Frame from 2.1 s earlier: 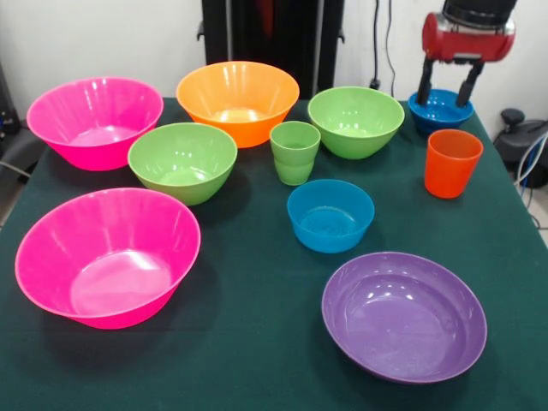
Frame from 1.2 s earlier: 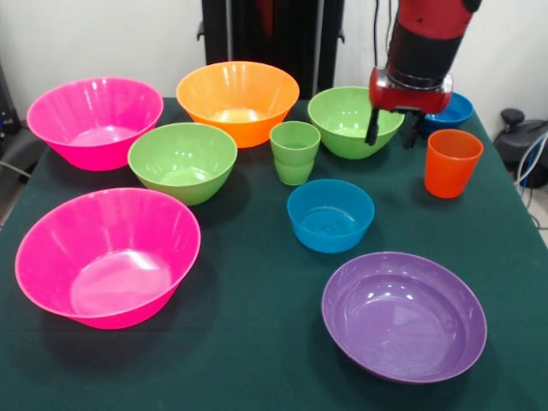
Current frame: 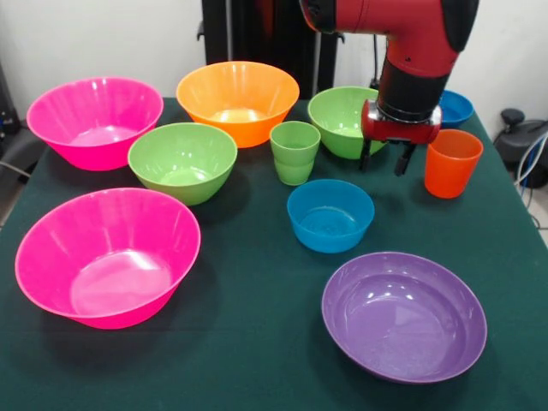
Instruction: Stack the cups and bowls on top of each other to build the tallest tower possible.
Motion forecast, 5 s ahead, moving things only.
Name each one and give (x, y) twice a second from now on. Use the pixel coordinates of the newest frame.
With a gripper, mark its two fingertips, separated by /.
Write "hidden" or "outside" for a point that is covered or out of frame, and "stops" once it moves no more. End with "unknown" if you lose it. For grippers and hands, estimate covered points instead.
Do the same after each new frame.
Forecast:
gripper: (397, 174)/(370, 171) (403, 172)/(376, 170) (419, 166)/(391, 165) (425, 163)/(396, 162) (424, 164)/(395, 162) (422, 165)/(393, 163) (423, 164)/(395, 162) (418, 147)/(388, 144) (404, 129)/(371, 126) (380, 139)/(345, 137) (352, 148)/(316, 147)

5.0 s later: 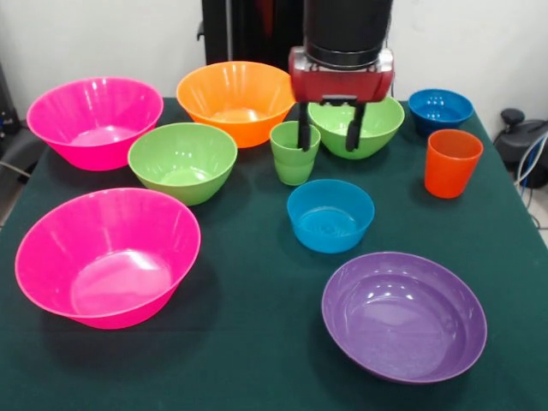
gripper: (360, 145)/(325, 144) (312, 154)/(276, 156) (257, 166)/(222, 170) (251, 181)/(217, 188) (251, 200)/(220, 208) (246, 212)/(215, 221) (247, 203)/(214, 214) (237, 176)/(203, 186) (225, 172)/(190, 182) (206, 185)/(171, 194) (207, 227)/(173, 236)

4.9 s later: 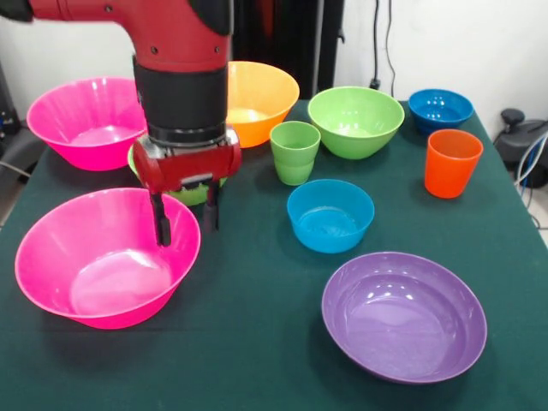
large pink bowl: (108, 258) (119, 255) (137, 254) (148, 257) (90, 282) (84, 284) stops
gripper: (208, 229)/(174, 238) (240, 255)/(209, 266) (256, 258)/(227, 270) (252, 266)/(251, 267) (263, 268)/(263, 268) (285, 256)/(285, 256) (300, 234)/(275, 247) (294, 224)/(268, 237) (270, 194)/(241, 205) (262, 170)/(232, 181) (272, 168)/(241, 179)

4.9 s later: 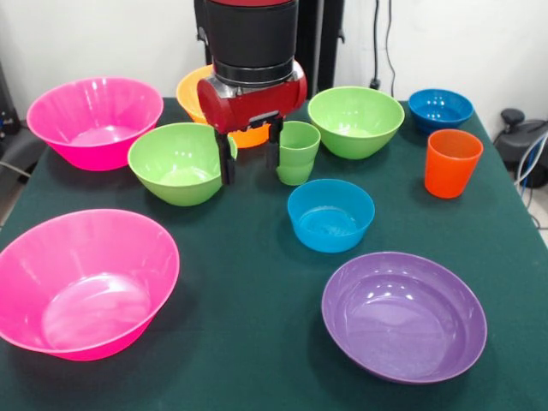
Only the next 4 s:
gripper: (270, 168)/(238, 179) (270, 177)/(238, 188) (254, 191)/(220, 201) (257, 224)/(222, 236) (265, 267)/(235, 286) (254, 289)/(226, 310) (251, 267)/(221, 288) (265, 182)/(236, 200) (253, 151)/(223, 168)

